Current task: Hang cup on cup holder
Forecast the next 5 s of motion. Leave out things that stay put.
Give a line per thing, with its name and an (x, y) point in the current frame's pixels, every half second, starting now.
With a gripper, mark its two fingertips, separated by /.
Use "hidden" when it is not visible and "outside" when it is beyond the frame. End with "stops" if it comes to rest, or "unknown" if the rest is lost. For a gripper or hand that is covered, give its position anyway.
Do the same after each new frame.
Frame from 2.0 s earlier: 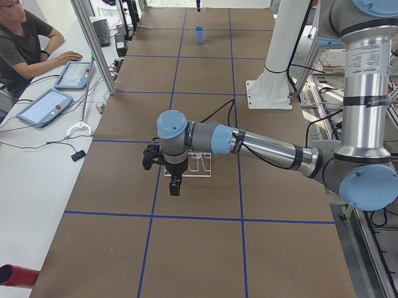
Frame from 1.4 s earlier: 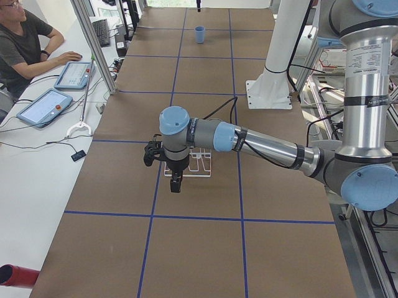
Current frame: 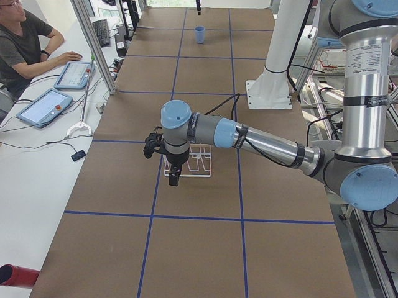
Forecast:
light blue cup: (200, 35) (200, 35) (200, 35) (200, 35) (200, 35) (199, 34) (198, 32) (191, 34) (184, 35) stops
robot's left gripper: (175, 184)/(181, 164) (176, 186)/(181, 166) (175, 185)/(181, 165) (174, 184)/(180, 164) (173, 183)/(179, 163) (173, 182)/(178, 162) (171, 180)/(176, 160) (163, 157)/(167, 137) (163, 128)/(166, 110) (166, 105)/(166, 87) (176, 87)/(173, 69)
robot's right gripper: (198, 15)/(197, 9) (199, 19)/(198, 14) (197, 25)/(196, 19) (194, 30)/(194, 26) (196, 30)/(196, 25) (198, 30)/(197, 29) (197, 29)/(197, 28) (191, 25)/(191, 25) (185, 32)/(185, 32) (182, 37)/(182, 37) (183, 39)/(184, 39)

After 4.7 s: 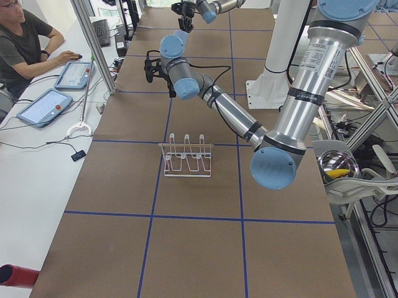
light blue cup: (180, 39) (187, 36) (193, 32) (199, 28) (201, 25) (203, 22) (205, 20) (205, 20) (205, 20) (205, 20) (200, 23)
robot's left gripper: (172, 94)/(170, 76) (176, 81)/(173, 63) (180, 68)/(176, 50) (185, 58)/(180, 40) (190, 52)/(185, 33) (197, 42)/(191, 24) (200, 37)/(192, 20) (203, 36)/(194, 20) (204, 35)/(196, 19) (205, 34)/(197, 19) (205, 31)/(198, 19)
robot's right gripper: (182, 39)/(183, 39) (185, 38)/(185, 39) (193, 34)/(194, 35) (203, 31)/(203, 31) (205, 28)/(206, 28) (206, 27)/(206, 28) (208, 25)/(208, 26) (207, 27)/(207, 28) (207, 27)/(207, 28) (206, 27)/(207, 28) (201, 21)/(207, 30)

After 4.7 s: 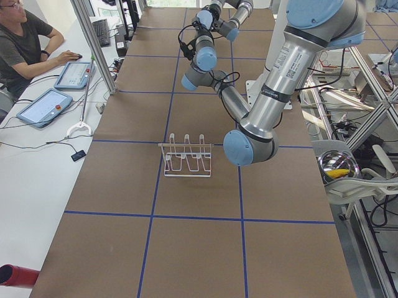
light blue cup: (205, 19) (197, 27) (189, 35) (173, 52) (161, 75) (149, 98) (140, 118) (150, 120) (161, 122) (168, 124) (170, 126)
robot's left gripper: (204, 32)/(197, 20) (205, 32)/(198, 19) (197, 41)/(191, 28) (171, 64)/(169, 49) (150, 94)/(151, 79) (141, 110)/(143, 95) (135, 121)/(140, 108) (150, 119)/(153, 108) (158, 122)/(160, 111) (164, 126)/(166, 115) (166, 128)/(168, 117)
robot's right gripper: (204, 26)/(207, 29) (200, 14)/(208, 30) (198, 13)/(204, 29) (188, 17)/(189, 28) (183, 20)/(183, 24) (182, 20)/(181, 18) (181, 17)/(180, 13) stops

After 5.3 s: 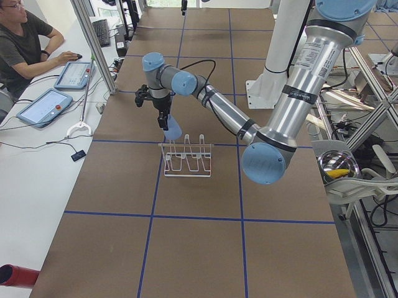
light blue cup: (172, 127) (172, 131) (173, 135) (174, 137) (174, 139) stops
robot's left gripper: (166, 130)/(168, 119) (166, 133)/(168, 122) (167, 137)/(170, 127) (168, 140)/(170, 129) (167, 139)/(170, 126) (165, 135)/(170, 121) (155, 154)/(163, 139) (163, 169)/(169, 151) (163, 168)/(170, 150) (165, 164)/(172, 146) (165, 159)/(172, 141)
robot's right gripper: (182, 15)/(181, 11) (182, 15)/(181, 11) (182, 15)/(181, 12) (182, 15)/(181, 12) (182, 15)/(181, 12) (182, 15)/(181, 11) (185, 12)/(184, 6) (189, 7)/(188, 0) (193, 8)/(192, 2) stops

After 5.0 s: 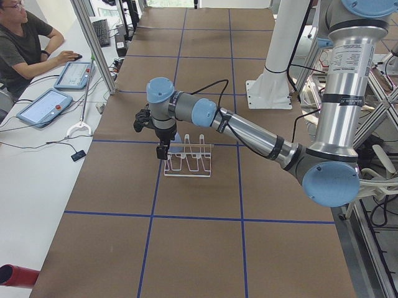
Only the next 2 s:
robot's left gripper: (165, 158)/(172, 141) (159, 152)/(168, 135) (144, 147)/(155, 130) (141, 147)/(152, 130) (149, 156)/(158, 138)

